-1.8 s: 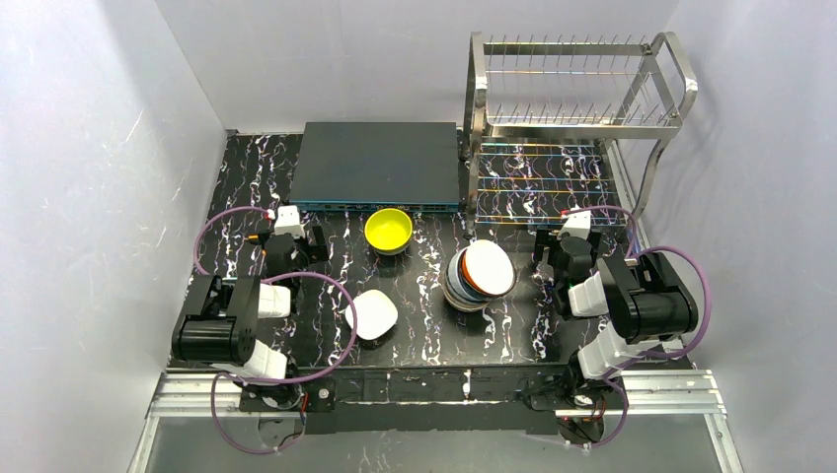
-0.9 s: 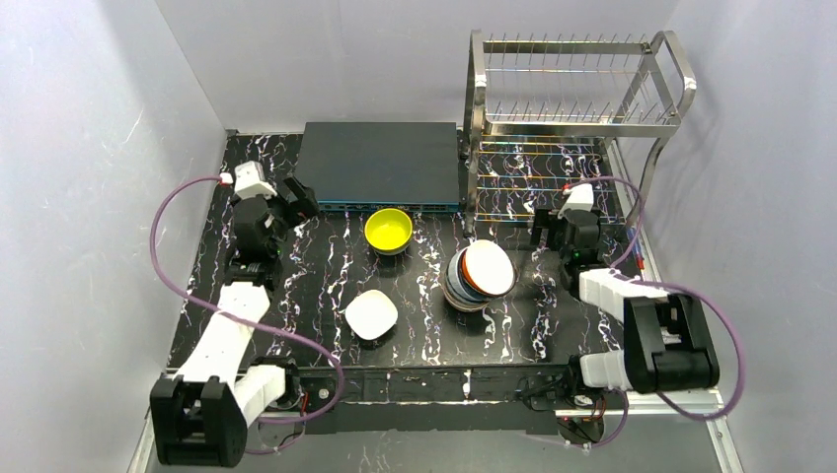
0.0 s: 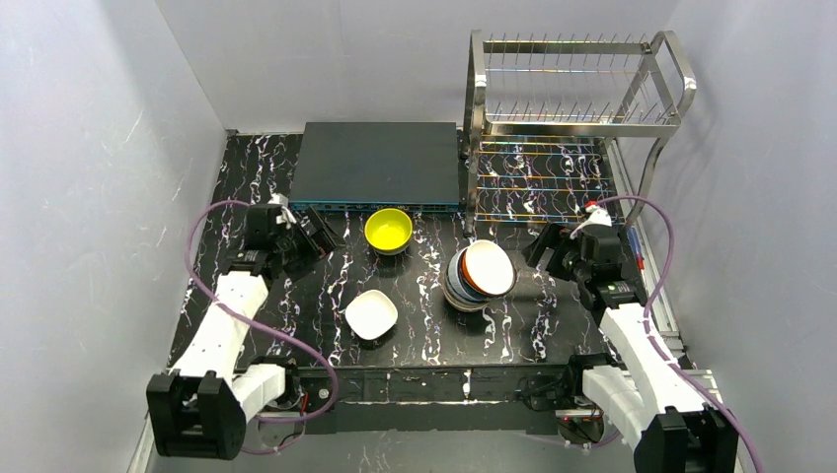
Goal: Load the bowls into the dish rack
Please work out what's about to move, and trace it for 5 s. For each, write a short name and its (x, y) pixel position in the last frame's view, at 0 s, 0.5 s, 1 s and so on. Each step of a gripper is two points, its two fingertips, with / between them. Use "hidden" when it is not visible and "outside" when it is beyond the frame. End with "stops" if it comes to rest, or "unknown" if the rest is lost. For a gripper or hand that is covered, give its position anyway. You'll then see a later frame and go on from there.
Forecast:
robot's left gripper: (318, 264)/(346, 242) (382, 255)/(413, 245) (431, 264)/(467, 263) (434, 270)/(472, 272) (435, 284)/(471, 284) (438, 283)/(472, 282) (441, 284)/(475, 281) (443, 267)/(475, 265) (430, 264)/(461, 262) (425, 278)/(456, 274) (426, 278)/(457, 274)
robot's right gripper: (525, 249)/(556, 260) (509, 249)/(536, 255) (501, 260)/(523, 264) (498, 267)/(511, 271) (491, 269)/(500, 270) (483, 277)/(494, 279) (491, 260)/(516, 262) (496, 237)/(529, 239) (509, 215)/(542, 216) (526, 208)/(556, 213) (531, 209)/(552, 214)

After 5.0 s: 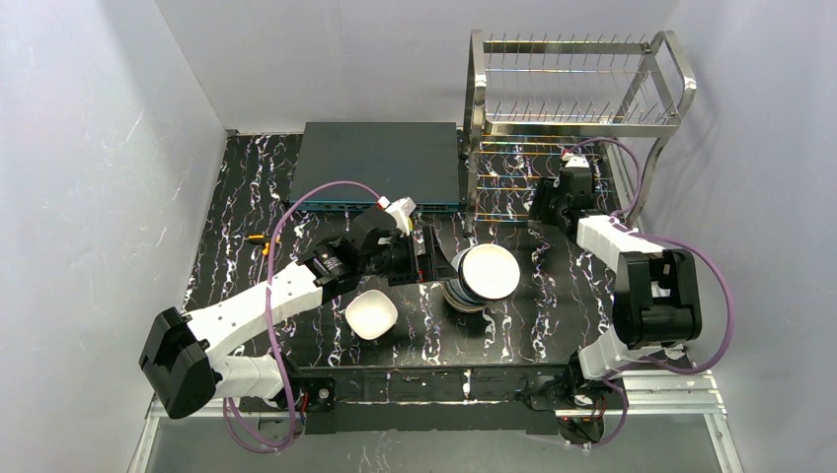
metal dish rack: (578, 133) (579, 136) (580, 138) (581, 140) (581, 140) (581, 140) (581, 140) (582, 144) (582, 150) (581, 159) (579, 161)
robot's right gripper: (531, 210)/(552, 214) (531, 214)/(550, 219) (535, 219)/(555, 227) (525, 258)/(544, 269) (523, 263)/(548, 279) (524, 234)/(542, 259) (545, 223)/(554, 251) (560, 224)/(563, 237) (562, 236)/(564, 248) (556, 248)/(559, 259) (539, 229)/(554, 254)

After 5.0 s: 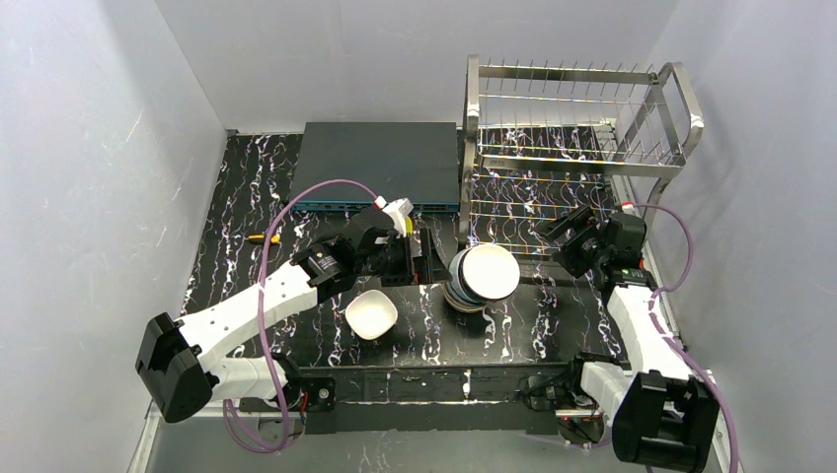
orange bowl with white interior: (492, 270) (492, 270) (492, 270) (490, 270) (488, 270) (478, 269) (461, 269) (456, 284) (456, 302) stops
dark blue bowl with brown interior: (485, 273) (485, 273) (485, 273) (483, 275) (479, 276) (469, 275) (454, 275) (450, 290) (451, 306) stops
round white bowl: (477, 277) (477, 277) (477, 277) (475, 279) (471, 280) (462, 279) (449, 279) (440, 293) (434, 310) stops
blue floral bowl: (472, 280) (472, 280) (472, 280) (471, 281) (467, 282) (458, 281) (446, 282) (435, 292) (425, 305) stops
pale green bowl: (468, 285) (468, 285) (468, 285) (467, 286) (465, 286) (456, 285) (443, 286) (429, 289) (417, 292) (412, 291) (408, 285)
robot's left gripper: (419, 280)/(451, 277) (426, 282)/(457, 278) (431, 284)/(463, 279) (436, 285)/(469, 279) (439, 287)/(471, 281) (437, 291)/(469, 284) (419, 295)/(452, 288) (389, 305)/(423, 295) (393, 303)/(428, 294) (398, 301)/(433, 292) (385, 283)/(423, 281)
robot's right gripper: (537, 228)/(553, 252) (509, 246)/(526, 258) (495, 269)/(514, 277) (480, 277)/(502, 283) (472, 278)/(492, 283) (466, 277)/(485, 281) (447, 280)/(467, 281) (426, 299)/(447, 295) (441, 304)/(465, 302) (446, 300)/(465, 298) (450, 297)/(466, 295)

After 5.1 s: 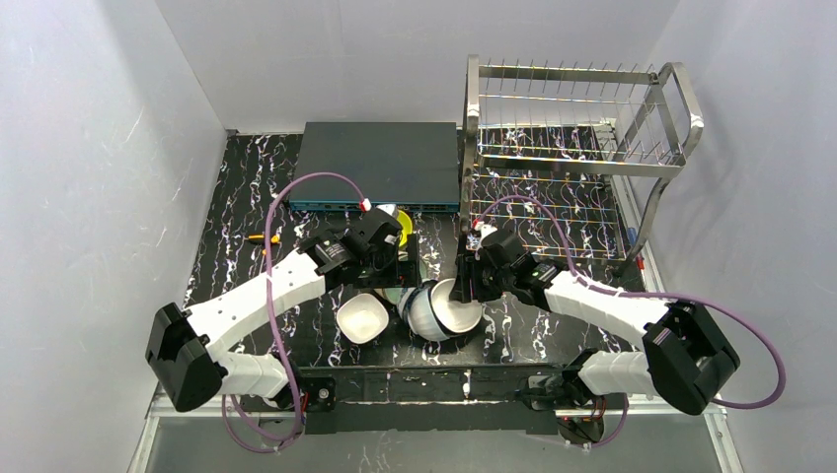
blue floral bowl: (421, 307) (420, 307) (419, 307) (417, 311) (403, 322) stops
pale green bowl: (407, 284) (404, 281) (403, 278) (391, 278) (377, 275) (378, 274) (376, 269) (374, 262) (370, 254) stops
robot's left gripper: (381, 282)/(419, 281) (365, 278)/(402, 282) (365, 270)/(393, 269) (357, 283)/(381, 280) (352, 290)/(373, 283) (350, 292)/(375, 280) (357, 276)/(383, 262) (353, 277)/(376, 265) (349, 269)/(367, 258) (334, 258)/(364, 243) (349, 297)/(383, 292)

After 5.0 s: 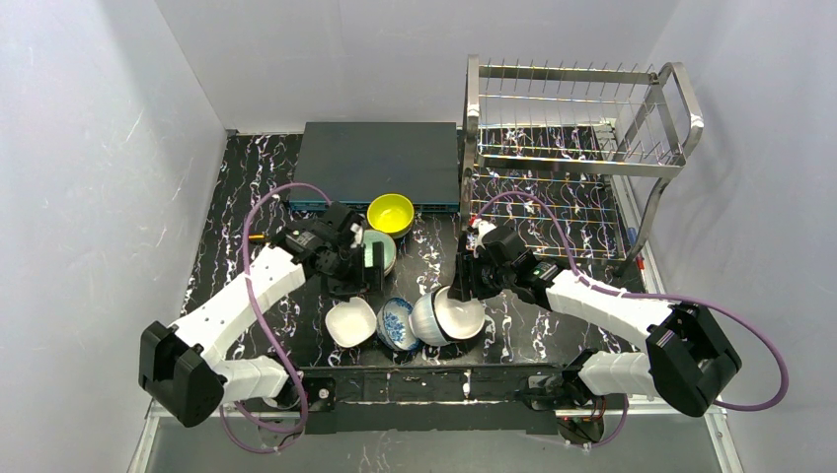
round white bowl: (433, 319) (433, 319) (433, 319) (433, 320) (435, 317) (429, 324) (406, 326) (387, 328) stops
blue floral bowl: (399, 324) (399, 324) (397, 325) (391, 321) (389, 303) (393, 301) (395, 277) (378, 252) (369, 251) (369, 251) hidden
robot's left gripper: (350, 299)/(385, 295) (369, 321)/(392, 323) (377, 321)/(385, 322) (370, 313)/(378, 314) (364, 297)/(371, 298) (365, 296)/(370, 296) (369, 280)/(372, 280) (352, 255)/(354, 254) (339, 252)/(359, 246) (360, 264)/(392, 259) (395, 296)/(433, 296)
robot's right gripper: (448, 294)/(464, 290) (448, 293)/(465, 289) (448, 292)/(465, 288) (451, 290)/(468, 286) (451, 292)/(468, 288) (447, 291)/(463, 288) (446, 288)/(463, 285) (446, 289)/(463, 285) (449, 289)/(467, 285) (465, 289)/(485, 287) (471, 304)/(488, 303)

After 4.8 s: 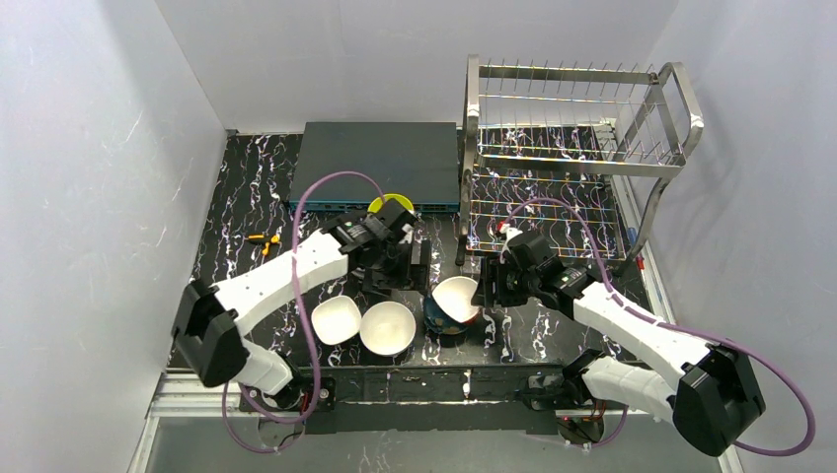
orange bowl with white interior: (456, 302) (463, 309) (463, 300) (476, 292) (479, 280) (464, 267) (453, 265) (452, 267) (443, 263) (434, 252) (430, 247)
dark blue bowl with brown interior: (450, 310) (454, 316) (460, 319) (465, 327) stops
robot's left gripper: (391, 292)/(427, 293) (415, 299)/(445, 298) (435, 308)/(441, 308) (450, 298)/(455, 298) (424, 291)/(460, 292) (427, 282)/(453, 280) (436, 273)/(454, 273) (438, 273)/(453, 273) (427, 271)/(446, 273) (419, 252)/(438, 267) (421, 243)/(441, 261)
robot's right gripper: (472, 301)/(491, 299) (472, 302)/(480, 302) (478, 299)/(480, 299) (498, 289)/(499, 289) (501, 277)/(502, 277) (476, 260)/(477, 260) (458, 256)/(459, 256) (459, 258)/(460, 257) (450, 254)/(475, 249) (444, 234)/(462, 241) (437, 229)/(441, 233)

